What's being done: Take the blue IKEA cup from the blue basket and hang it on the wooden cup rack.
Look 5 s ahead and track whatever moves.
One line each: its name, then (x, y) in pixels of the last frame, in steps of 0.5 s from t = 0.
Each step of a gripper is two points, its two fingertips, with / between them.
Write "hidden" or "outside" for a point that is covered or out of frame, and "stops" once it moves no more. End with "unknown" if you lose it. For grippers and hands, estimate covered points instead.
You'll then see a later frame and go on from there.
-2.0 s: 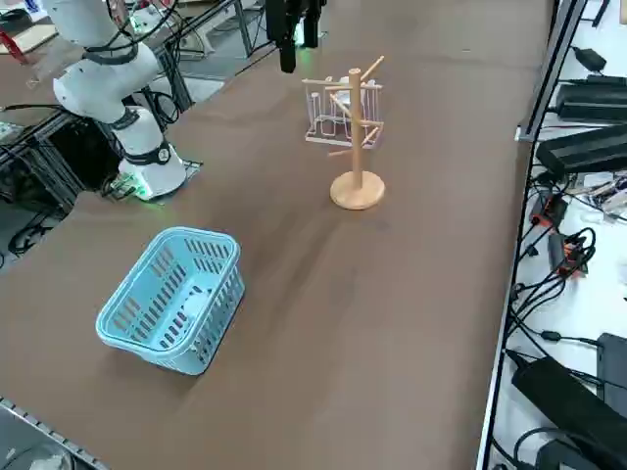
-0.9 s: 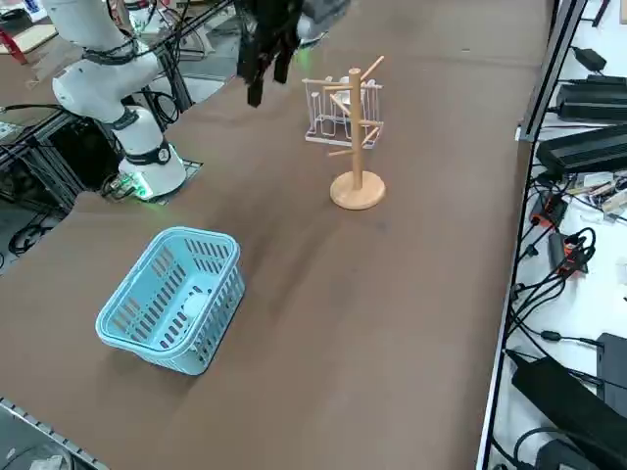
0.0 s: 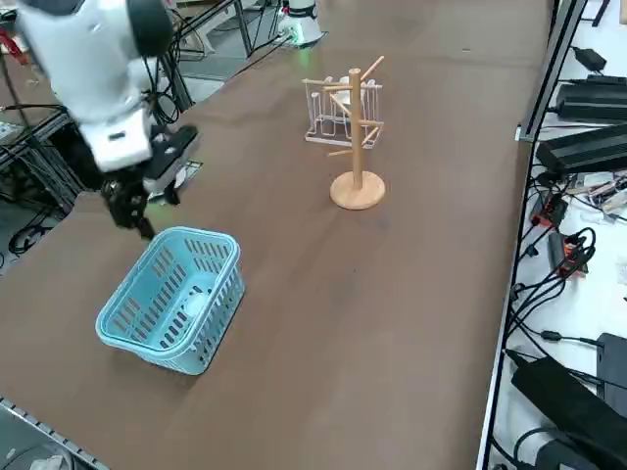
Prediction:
gripper: (149, 237)/(175, 203) (148, 265)/(169, 230) (170, 292)/(182, 256) (185, 311)/(192, 274) (194, 315)/(200, 277) (198, 323)/(204, 285) (199, 326)/(205, 288) (200, 328)/(206, 291) stops

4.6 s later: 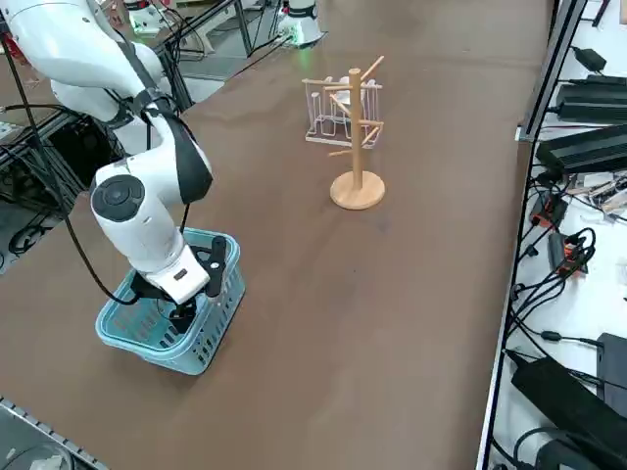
light blue cup: (199, 311) (199, 311) (199, 311) (199, 311) (199, 311) (199, 311) (199, 311) (197, 307) (191, 297) (184, 285) (178, 272)
gripper: (198, 330)/(204, 292) (195, 331)/(202, 293) (190, 333)/(197, 295) (191, 333)/(198, 295) (192, 332)/(199, 297) (193, 332)/(199, 298) (194, 332)/(200, 298) (192, 328)/(198, 293) (189, 322)/(194, 287) (180, 310)/(187, 274) (163, 289)/(171, 251)

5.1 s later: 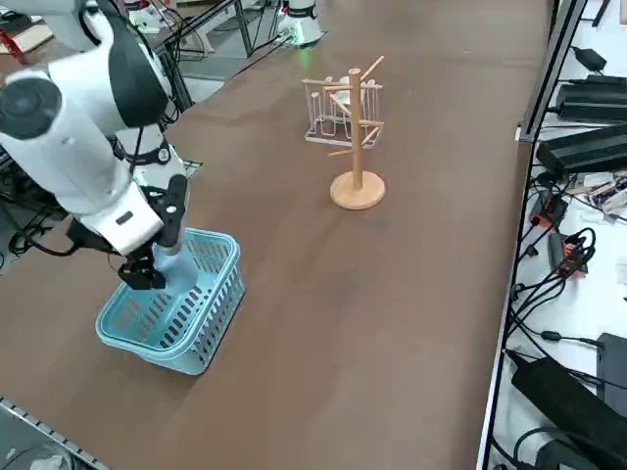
light blue cup: (176, 269) (199, 224) (223, 179) (248, 142) (275, 112) (301, 89) (323, 88) (344, 87) stops
gripper: (160, 284)/(167, 246) (155, 257)/(161, 217) (202, 209)/(200, 169) (241, 151)/(233, 109) (266, 123)/(260, 79) (297, 104)/(294, 60) (331, 107)/(328, 66) (334, 105)/(331, 66) (321, 96)/(319, 58) (329, 99)/(326, 63) (338, 100)/(335, 65)

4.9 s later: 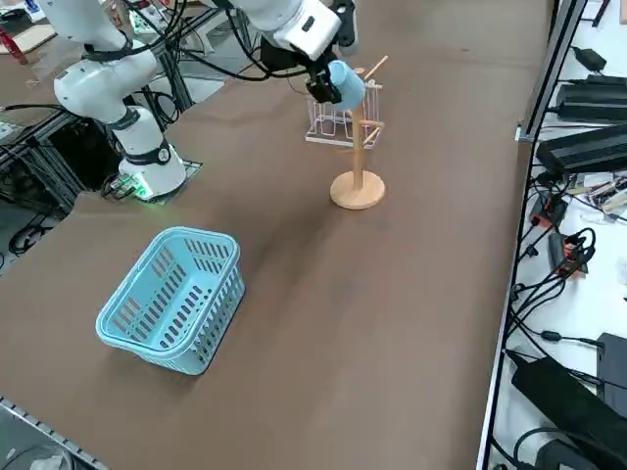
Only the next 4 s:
light blue cup: (345, 84) (342, 86) (340, 87) (337, 92) (335, 99) stops
gripper: (337, 100)/(334, 65) (340, 99)/(337, 65) (342, 99)/(338, 61) (342, 98)/(339, 58) (326, 77)/(324, 38) (283, 66)/(294, 32) (257, 78)/(284, 52) (265, 74)/(295, 53) (264, 76)/(295, 54)

